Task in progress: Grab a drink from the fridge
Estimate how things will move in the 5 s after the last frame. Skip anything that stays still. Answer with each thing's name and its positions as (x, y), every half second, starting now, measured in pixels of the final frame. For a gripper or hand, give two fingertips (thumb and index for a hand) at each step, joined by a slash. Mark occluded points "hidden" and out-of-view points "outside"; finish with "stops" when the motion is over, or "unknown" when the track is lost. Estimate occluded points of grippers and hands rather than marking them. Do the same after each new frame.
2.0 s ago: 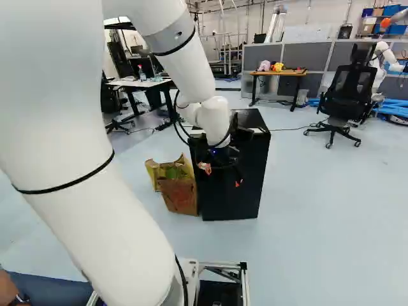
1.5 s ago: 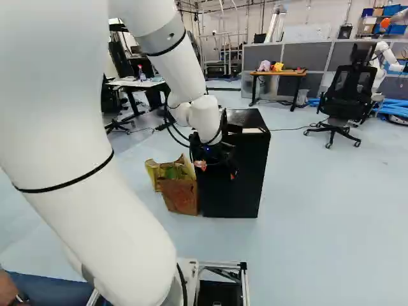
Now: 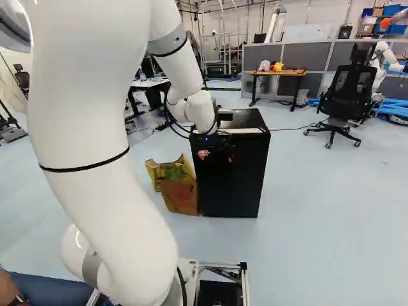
black robot gripper: (203, 159)/(230, 161) (203, 156)/(230, 157) (203, 154)/(229, 154) (202, 152)/(229, 151) (202, 150)/(228, 149) (202, 148)/(228, 147) (201, 151)/(228, 150) (199, 153)/(226, 152) (197, 149)/(224, 148) (197, 140)/(223, 138) (198, 126)/(224, 125)

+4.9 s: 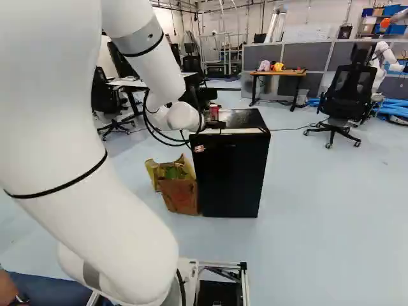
black robot gripper: (198, 128)/(224, 126) (200, 121)/(225, 120) (202, 115)/(226, 113) (204, 111)/(227, 110) (207, 112)/(228, 111) (207, 112)/(229, 111) (208, 113)/(228, 112) (209, 113)/(225, 112) (210, 110)/(223, 109) (211, 106)/(224, 105) (211, 105)/(224, 104)

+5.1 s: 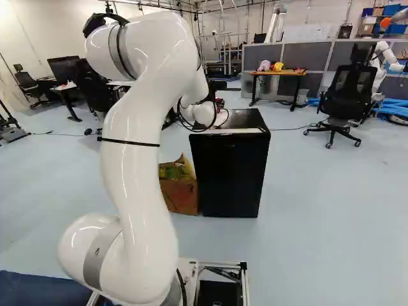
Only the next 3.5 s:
red drink can: (217, 108) (214, 108) (210, 109) (202, 115) (194, 125) (188, 137) (186, 147) (185, 154)
black robot gripper: (210, 105)/(224, 104) (208, 105)/(221, 105) (203, 106)/(217, 106) (195, 113)/(210, 112) (186, 124)/(203, 123) (179, 135)/(197, 135) (177, 145)/(196, 144) (175, 150)/(194, 150)
human hand: outside outside outside outside (39, 305)/(57, 300) (56, 305)/(80, 298) outside outside

